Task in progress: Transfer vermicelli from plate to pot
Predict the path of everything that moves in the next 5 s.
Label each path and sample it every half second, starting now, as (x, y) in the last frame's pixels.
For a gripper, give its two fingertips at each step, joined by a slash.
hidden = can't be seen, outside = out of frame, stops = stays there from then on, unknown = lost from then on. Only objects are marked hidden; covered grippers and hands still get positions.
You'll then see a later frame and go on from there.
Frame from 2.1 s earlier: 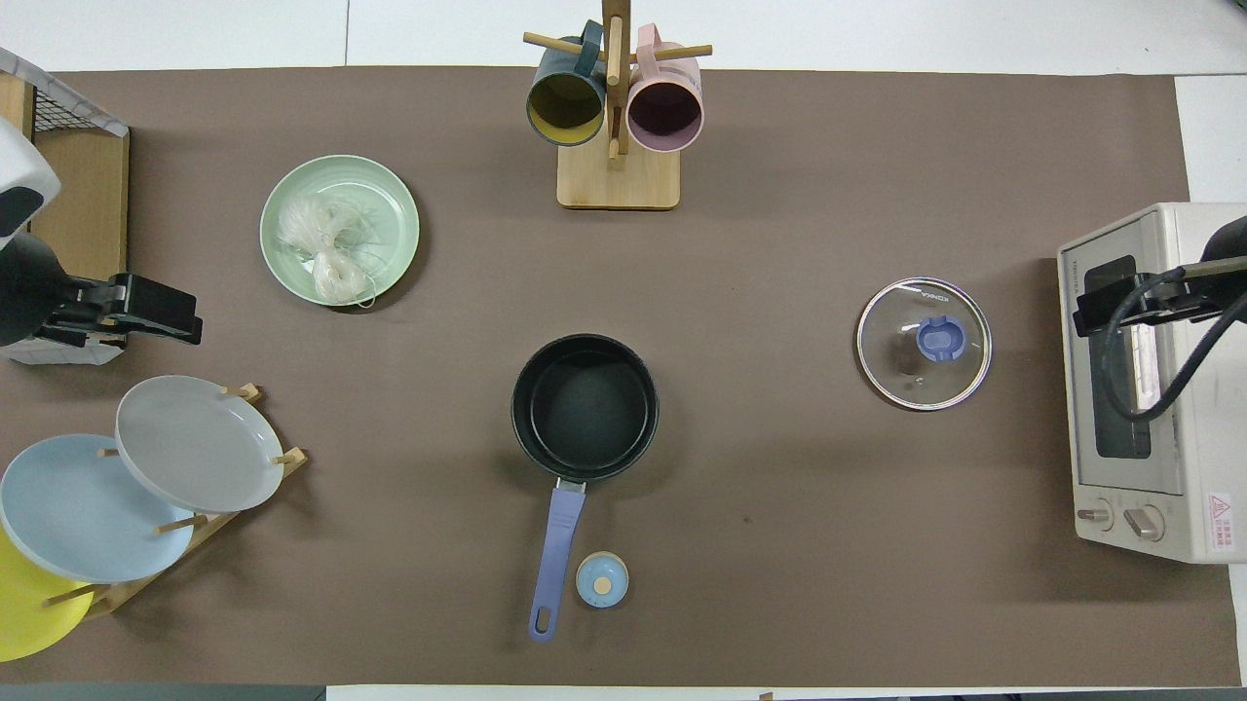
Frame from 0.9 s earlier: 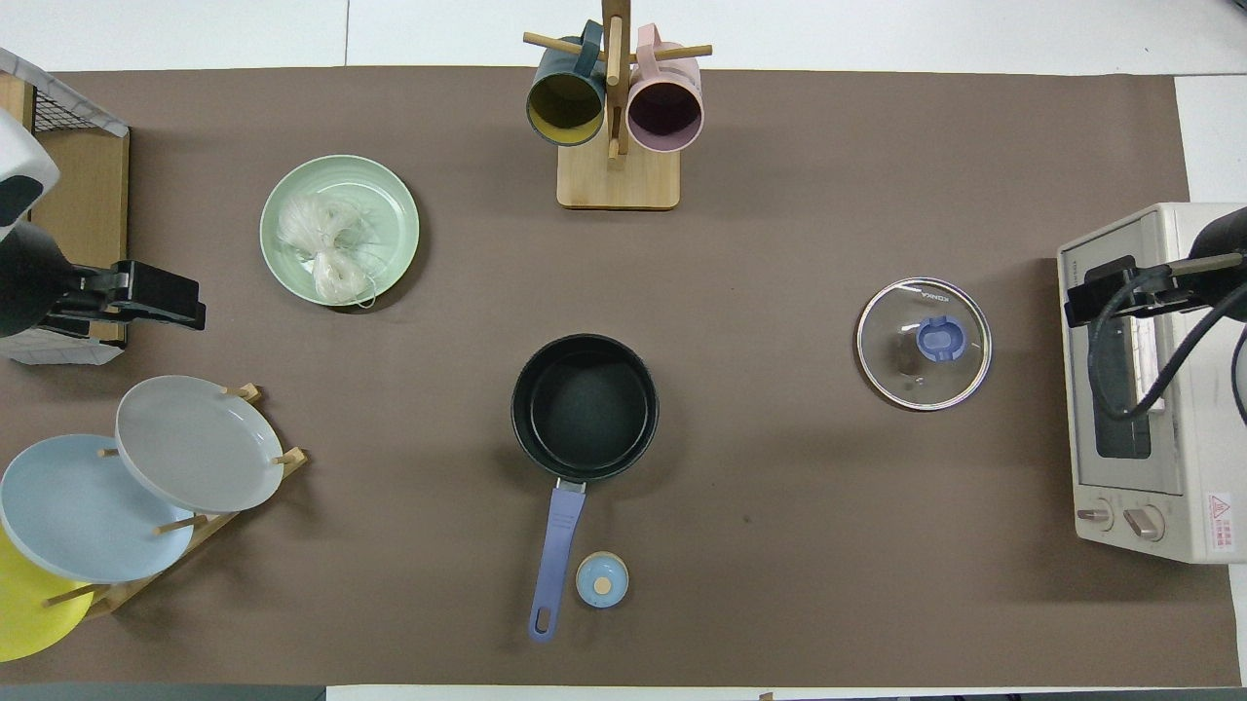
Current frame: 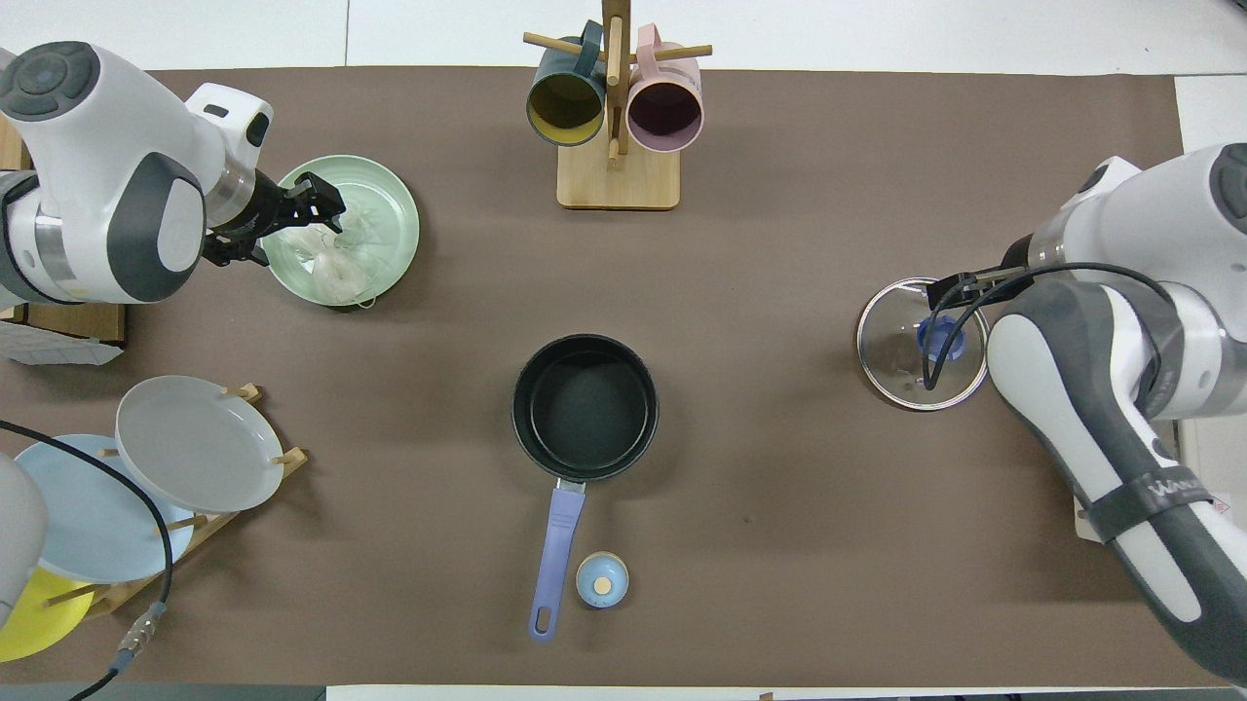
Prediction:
white vermicelli bundle: (325, 247) (325, 247) (324, 248) (317, 248) (330, 275) (454, 386) (602, 466) (599, 432) (589, 424) (581, 419) hidden
glass lid with blue knob: (924, 345) (924, 345) (924, 345) (924, 345) (919, 338) (902, 319) (889, 320) (868, 323) (834, 326) (801, 336) (589, 411)
robot's left gripper: (335, 216)/(270, 249) (341, 215)/(279, 245) (332, 216)/(293, 234) (304, 204)/(291, 210) (285, 214)/(271, 221) (448, 336)/(433, 343) (599, 422)/(586, 426) (595, 386)/(583, 391) (594, 374)/(561, 383) (390, 279)/(300, 305) (238, 318)/(133, 331)
robot's right gripper: (994, 297)/(921, 309) (965, 320)/(897, 337) (972, 326)/(907, 345) (958, 330)/(912, 344) (958, 317)/(912, 334) (946, 295)/(895, 314) (925, 299)/(869, 315) (917, 300)/(861, 316) (866, 307)/(807, 320) (775, 330)/(715, 339) (617, 407)/(558, 414)

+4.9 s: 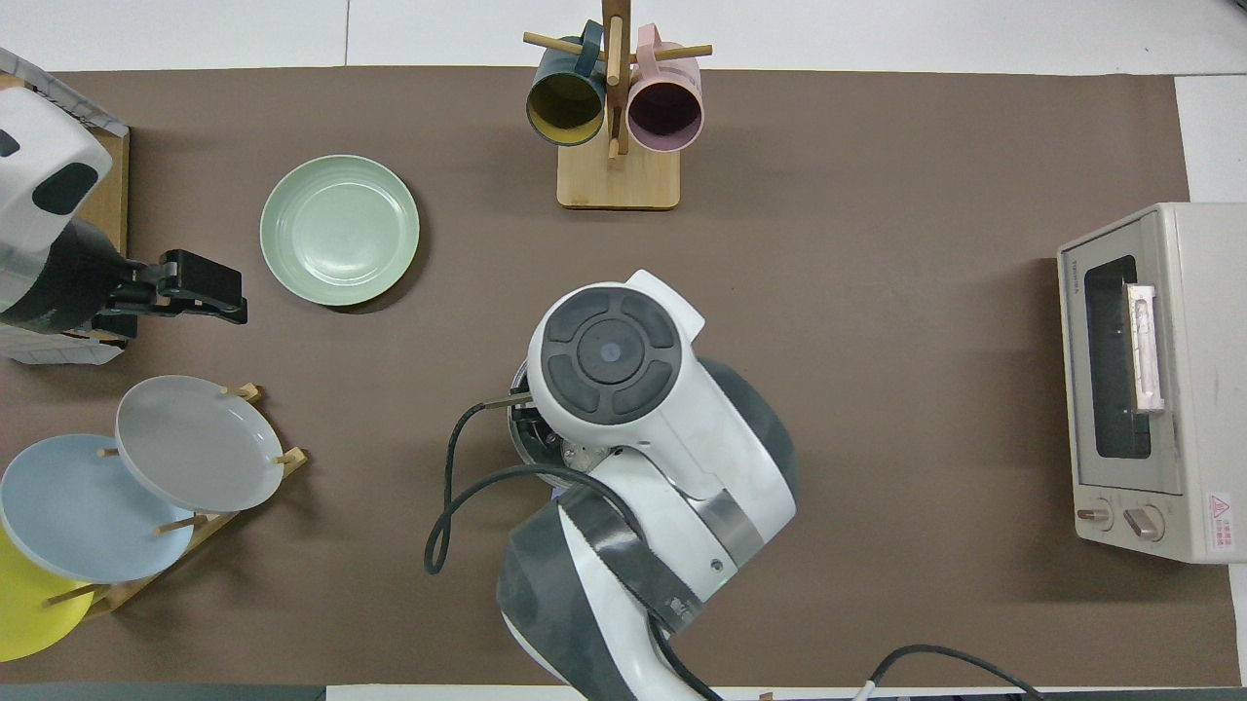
robot's left gripper: (236, 306)/(132, 321) (234, 308)/(130, 321) (221, 320)/(114, 331) (218, 320)/(110, 332) (211, 309)/(103, 320) (202, 308)/(94, 318) stops
robot's right gripper: (628, 398)/(568, 405) (618, 401)/(562, 407) (615, 397)/(560, 402) (616, 398)/(562, 405) (618, 397)/(559, 405) (688, 339)/(605, 342) (946, 270)/(846, 275) (1110, 294)/(1002, 298) (1145, 335)/(1037, 334) (1171, 305)/(1065, 312) (1202, 298)/(1098, 311)

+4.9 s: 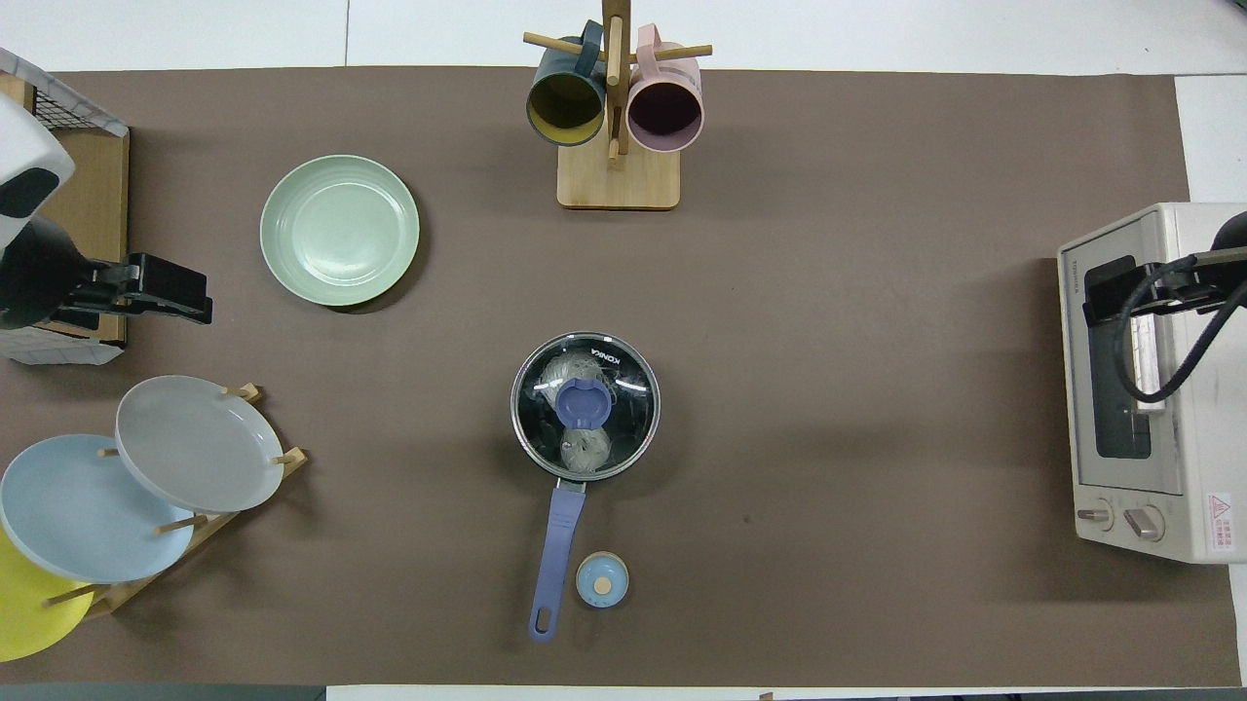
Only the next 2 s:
robot's right gripper: (1200, 298)/(1096, 311) (1213, 299)/(1109, 311) (1220, 295)/(1113, 307) stops

